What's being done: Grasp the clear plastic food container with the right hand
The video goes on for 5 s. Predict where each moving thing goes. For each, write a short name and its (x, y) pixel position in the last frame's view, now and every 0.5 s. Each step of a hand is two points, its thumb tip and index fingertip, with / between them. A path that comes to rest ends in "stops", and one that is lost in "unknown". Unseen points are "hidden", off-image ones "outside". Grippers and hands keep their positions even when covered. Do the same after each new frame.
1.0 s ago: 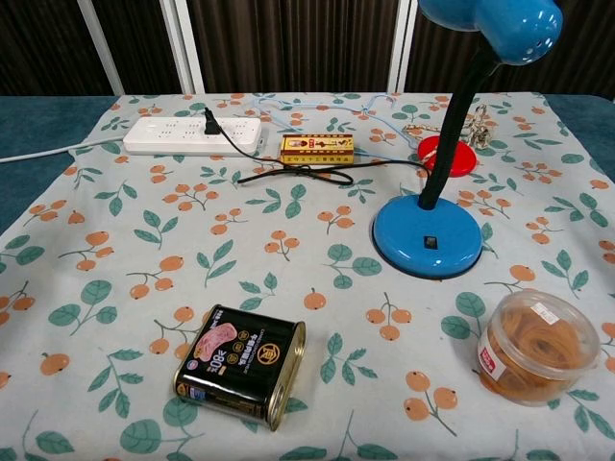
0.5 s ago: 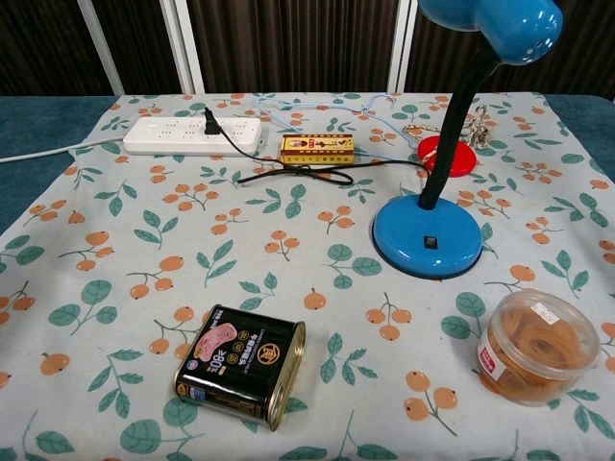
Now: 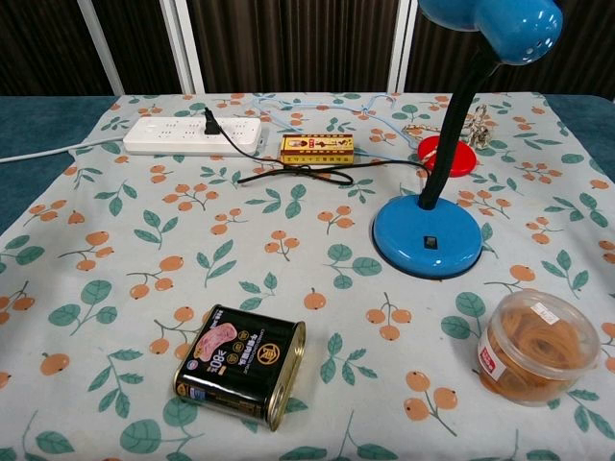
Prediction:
clear plastic container of rubber bands: (536, 348) (536, 348) (527, 345) (503, 338) (493, 328) (490, 328) (488, 330) (487, 329) (488, 327) (490, 321) (492, 340)
right robot hand: outside outside (587, 241)/(543, 194) (517, 255)/(463, 219) (491, 241)/(436, 216) (487, 240)/(433, 224) (480, 240)/(428, 237) (479, 240)/(429, 244) (480, 239)/(430, 245) (481, 236)/(430, 245) (497, 227)/(455, 180)

